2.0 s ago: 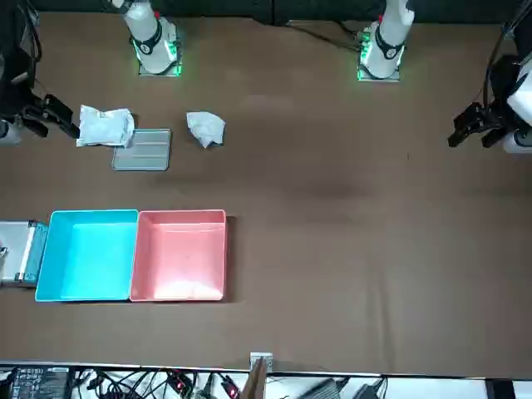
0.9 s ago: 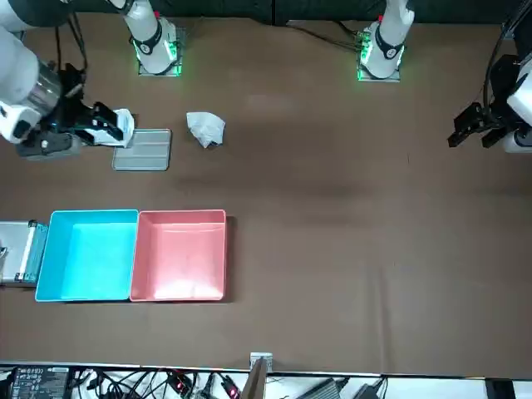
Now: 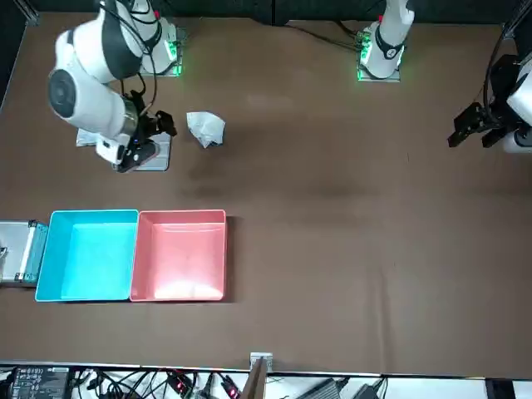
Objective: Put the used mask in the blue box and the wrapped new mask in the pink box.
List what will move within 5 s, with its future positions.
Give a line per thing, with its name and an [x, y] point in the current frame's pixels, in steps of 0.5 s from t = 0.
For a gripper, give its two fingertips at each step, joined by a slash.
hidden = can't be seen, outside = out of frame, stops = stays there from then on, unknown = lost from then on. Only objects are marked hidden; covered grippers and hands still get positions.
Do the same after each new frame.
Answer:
crumpled white used mask: [206, 129] [206, 129] [206, 129] [206, 129] [206, 129] [205, 131] [198, 145] [190, 160] [145, 200] [119, 234] [101, 263]
left gripper: [175, 134]/[152, 142] [185, 126]/[167, 138] [194, 121]/[181, 136] [196, 123]/[186, 134] [197, 124]/[191, 131] [196, 127]/[194, 131] [186, 138]/[185, 142] [176, 150]/[175, 153] [134, 185]/[133, 188] [110, 217]/[108, 221] [93, 248]/[92, 253]

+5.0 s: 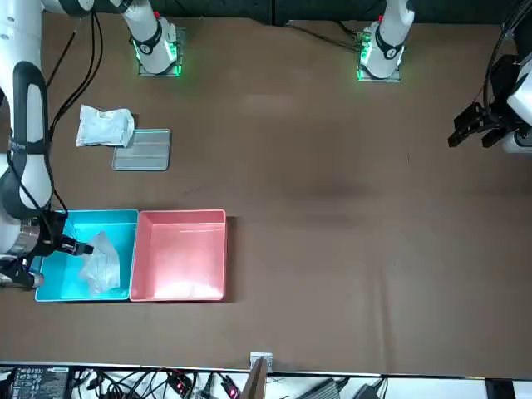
left gripper: [93, 248]/[92, 253] [92, 244]/[91, 249] [92, 239]/[91, 245] [87, 213]/[86, 218] [113, 173]/[113, 180] [128, 141]/[128, 149] [133, 119]/[130, 131] [136, 119]/[129, 134] [135, 121]/[126, 138] [131, 121]/[122, 140] [125, 121]/[116, 140]

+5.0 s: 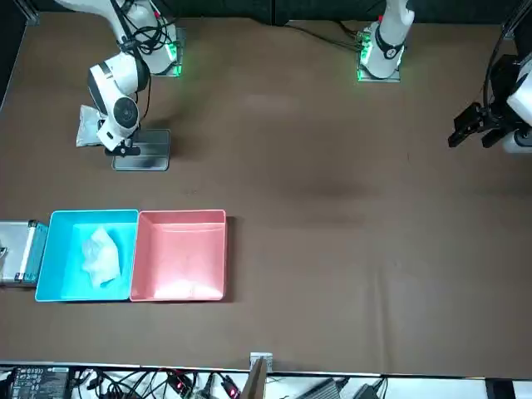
plastic-wrapped new mask: [105, 127] [101, 124] [100, 124] [102, 133] [103, 146] [122, 177] [141, 212] [158, 228] [170, 231] [177, 239] [181, 247]
left gripper: [125, 121]/[116, 140] [117, 122]/[112, 135] [112, 125]/[111, 130] [103, 121]/[101, 126] [108, 130]/[106, 135] [130, 155]/[129, 161] [145, 190]/[143, 196] [162, 216]/[161, 222] [177, 223]/[176, 228] [184, 226]/[182, 235] [171, 231]/[163, 236]

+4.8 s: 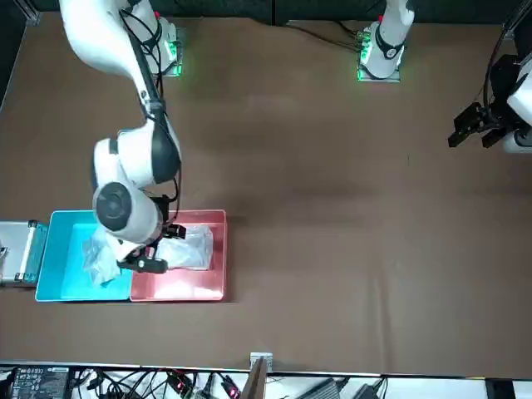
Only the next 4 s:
left gripper: [185, 229]/[182, 239] [144, 234]/[126, 232] [111, 203]/[83, 200] [96, 175]/[64, 174] [89, 154]/[57, 152] [83, 133]/[50, 131] [81, 124]/[48, 122] stops

